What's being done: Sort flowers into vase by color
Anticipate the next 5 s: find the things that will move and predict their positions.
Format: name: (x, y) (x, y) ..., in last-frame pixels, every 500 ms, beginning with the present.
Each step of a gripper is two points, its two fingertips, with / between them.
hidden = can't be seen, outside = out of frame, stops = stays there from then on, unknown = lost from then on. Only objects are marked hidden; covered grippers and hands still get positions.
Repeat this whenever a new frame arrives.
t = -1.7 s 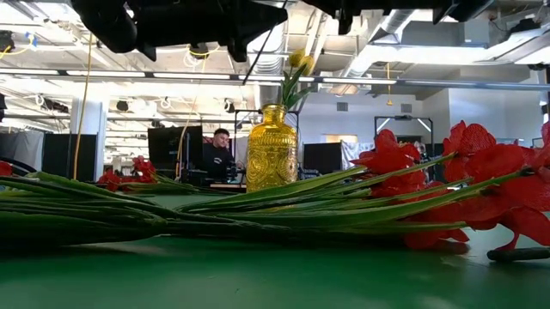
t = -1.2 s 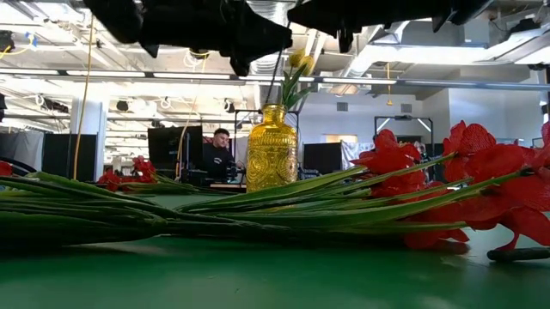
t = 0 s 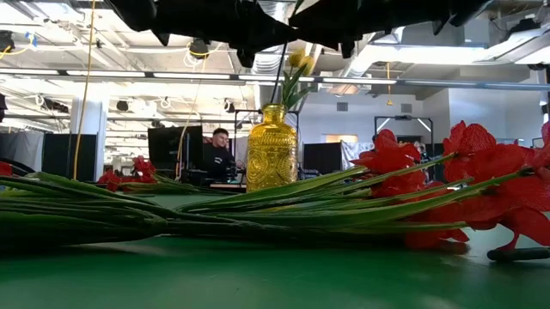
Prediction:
yellow tulip: (290, 33) (281, 26) (253, 36) (253, 46) (260, 59) (266, 69) (272, 78) (273, 79) (276, 79) (276, 86) (277, 93)
robot's left gripper: (298, 36)/(298, 36) (286, 35)/(286, 35) (258, 48)/(258, 48) (258, 58)/(258, 58) (267, 69)/(267, 69) (269, 80)/(269, 80) (272, 90)/(272, 90) (274, 92)/(274, 92) (275, 100)/(275, 100) (265, 114)/(269, 108) (235, 108)/(239, 103)
robot's right gripper: (291, 22)/(294, 34) (329, 51)/(331, 63) (331, 62)/(333, 72) (325, 52)/(328, 63) (326, 52)/(329, 64) (326, 52)/(329, 64) (326, 51)/(328, 63) (326, 52)/(328, 64) (326, 52)/(328, 64) (326, 53)/(329, 65) (335, 60)/(338, 76)

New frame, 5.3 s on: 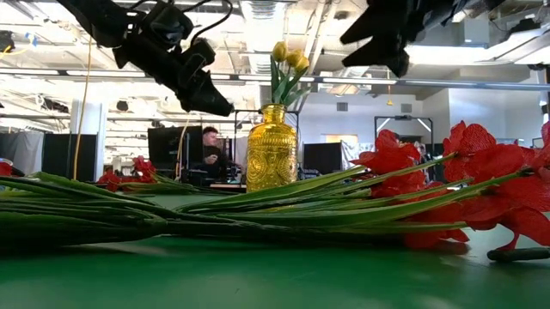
red flower bunch: (155, 182) (155, 182) (155, 182) (155, 182) (155, 182) (154, 182) (153, 183) (150, 182) (149, 176) (156, 155) (160, 106)
robot's left gripper: (229, 114)/(231, 110) (226, 118)/(228, 114) (228, 116)/(229, 113) (214, 130)/(215, 130) (215, 155)/(217, 159) (222, 170)/(222, 172) (211, 188)/(210, 190) (196, 194)/(195, 195) (197, 186)/(197, 186) (213, 141)/(213, 141) (210, 70)/(210, 70)
robot's right gripper: (342, 42)/(345, 64) (395, 11)/(393, 46) (424, 18)/(409, 49) (426, 21)/(409, 54) (448, 61)/(432, 86) (468, 70)/(452, 96) (482, 66)/(461, 94) (480, 66)/(460, 94) (475, 68)/(456, 95) (465, 71)/(450, 97) (460, 72)/(445, 97)

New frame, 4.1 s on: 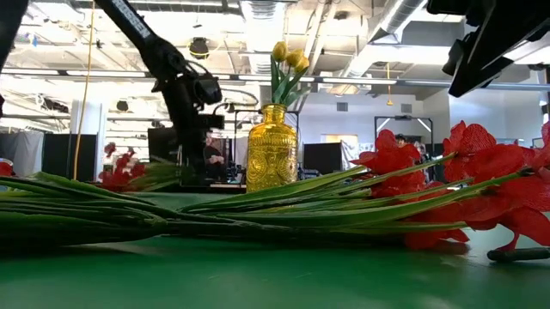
red flower bunch: (150, 173) (158, 148) (161, 90) (147, 75) (140, 67) (150, 46) (165, 44) (168, 49) hidden hidden hidden
robot's left gripper: (204, 173)/(204, 173) (215, 127)/(215, 127) (208, 52)/(208, 52) (203, 18)/(203, 18) (198, 40)/(198, 40) (231, 32)/(231, 32) (268, 32)/(268, 32) (269, 38)/(269, 38) (268, 38)/(269, 37) (263, 5)/outside outside
robot's right gripper: (470, 69)/(453, 96) (465, 71)/(449, 97) (447, 73)/(435, 97) (433, 74)/(424, 97) (416, 60)/(394, 70) outside (313, 28)/(311, 0) (289, 46)/(288, 20) (283, 46)/(283, 45) (287, 54)/(287, 53) outside

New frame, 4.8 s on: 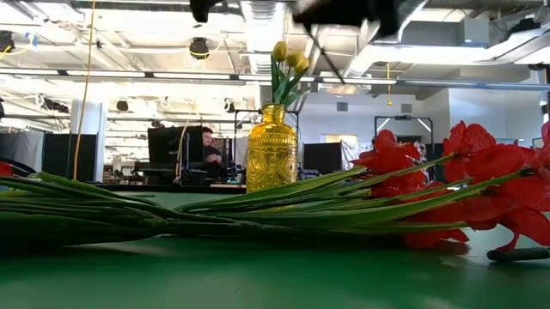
robot's left gripper: outside outside outside outside outside outside outside outside outside (278, 2)/(278, 2) (284, 23)/(284, 23)
robot's right gripper: (297, 24)/(297, 23) outside outside outside (294, 6)/(294, 7) (293, 6)/(294, 11) outside/(296, 19) outside/(332, 25) outside/(345, 32) (352, 6)/(346, 38) (355, 15)/(349, 45)

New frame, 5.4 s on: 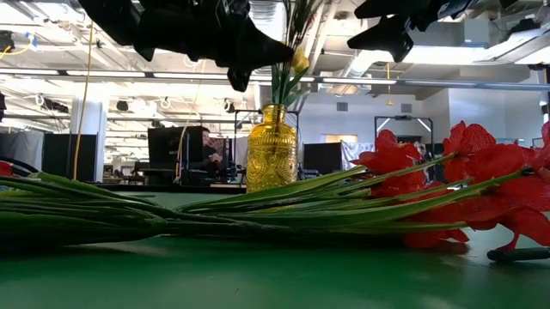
red flower bunch: (297, 17) (297, 21) (302, 45) (305, 53) stops
red flower bunch: (387, 191) (387, 191) (387, 191) (387, 191) (387, 191) (387, 191) (387, 191) (387, 191) (389, 182) (346, 50) hidden
robot's left gripper: (294, 55)/(294, 55) (290, 58)/(290, 58) (275, 86)/(273, 75) (216, 76)/(207, 56) (184, 29)/outside (209, 122)/(186, 93) (230, 177)/(212, 163) (212, 229)/(191, 224) (204, 235)/(202, 234) (265, 63)/(265, 63) outside
robot's right gripper: (356, 17)/(349, 46) (356, 16)/(349, 46) (356, 16)/(349, 46) (356, 16)/(349, 46) (370, 22)/(360, 53) (381, 29)/(368, 59) (385, 27)/(370, 58) (385, 27)/(371, 58) (385, 27)/(371, 58) (385, 30)/(371, 60) (385, 34)/(371, 62)

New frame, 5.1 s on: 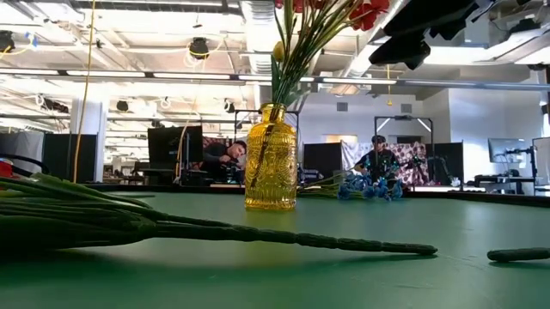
robot's left gripper: outside outside outside outside (250, 4)/(250, 4) outside outside outside outside outside outside
robot's right gripper: (385, 34)/(371, 62) (391, 28)/(375, 59) (389, 28)/(373, 59) (387, 31)/(373, 59) (387, 58)/(386, 59) (379, 60)/(378, 61) outside outside outside outside outside

